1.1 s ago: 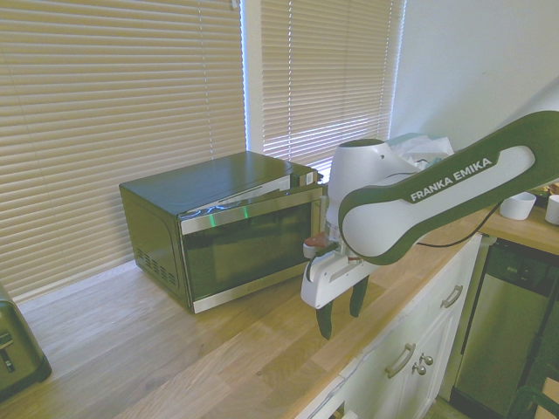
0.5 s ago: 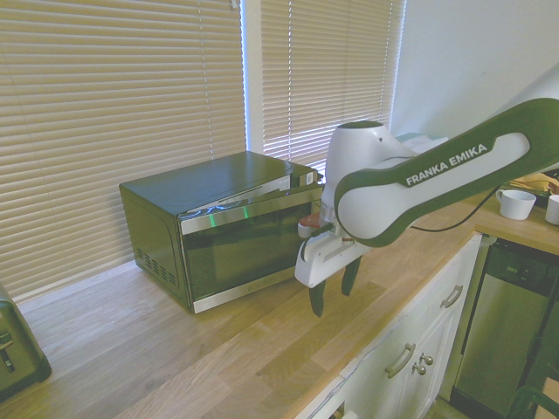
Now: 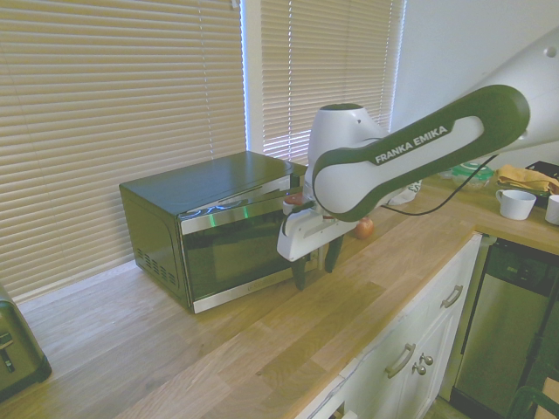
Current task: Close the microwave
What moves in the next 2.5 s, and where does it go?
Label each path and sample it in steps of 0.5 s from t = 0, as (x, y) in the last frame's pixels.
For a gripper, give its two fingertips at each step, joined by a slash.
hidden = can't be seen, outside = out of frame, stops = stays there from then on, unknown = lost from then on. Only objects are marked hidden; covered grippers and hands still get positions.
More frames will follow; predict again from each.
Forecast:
black microwave door: (257, 247) (257, 247) (257, 247) (251, 244) (248, 242) (244, 241)
robot gripper: (301, 290)/(328, 271) (283, 263)/(310, 248) (267, 245)/(295, 229) (261, 237)/(287, 221) (255, 230)/(283, 215) (251, 227)/(281, 214)

